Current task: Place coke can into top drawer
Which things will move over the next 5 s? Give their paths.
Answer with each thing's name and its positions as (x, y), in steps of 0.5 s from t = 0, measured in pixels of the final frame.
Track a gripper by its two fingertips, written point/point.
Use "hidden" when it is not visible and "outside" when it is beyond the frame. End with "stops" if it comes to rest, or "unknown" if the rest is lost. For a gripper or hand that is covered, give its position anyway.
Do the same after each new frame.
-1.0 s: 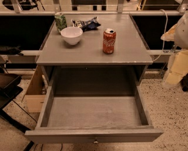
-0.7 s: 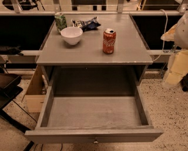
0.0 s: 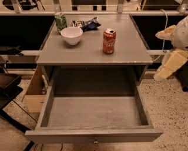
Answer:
red coke can: (109, 41) (109, 41) (109, 41) (109, 41) (109, 41) (109, 41) (109, 41) (109, 41) (110, 40) (113, 30) (116, 26)
white robot gripper with yellow fingers: (156, 78)/(156, 35) (140, 68)/(145, 29) (127, 61)/(132, 26) (118, 56)/(124, 25) (113, 51)/(120, 26) (108, 46)/(116, 26) (102, 43)/(110, 27) (101, 40)/(108, 28) (102, 37)/(108, 27) (104, 29)/(111, 17) (107, 25)/(115, 11)

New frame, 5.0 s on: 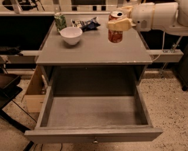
red coke can: (116, 26) (116, 44) (111, 75) (102, 88) (96, 97) (95, 99) stops
white robot gripper with yellow fingers: (107, 25)/(115, 11) (106, 44)/(113, 28) (101, 75)/(106, 61) (93, 90)/(97, 77) (88, 98)/(92, 86) (88, 99)/(91, 88) (88, 102)/(92, 87) (88, 106)/(94, 85) (88, 110)/(96, 83) (89, 110)/(97, 81) (96, 104)/(99, 72)

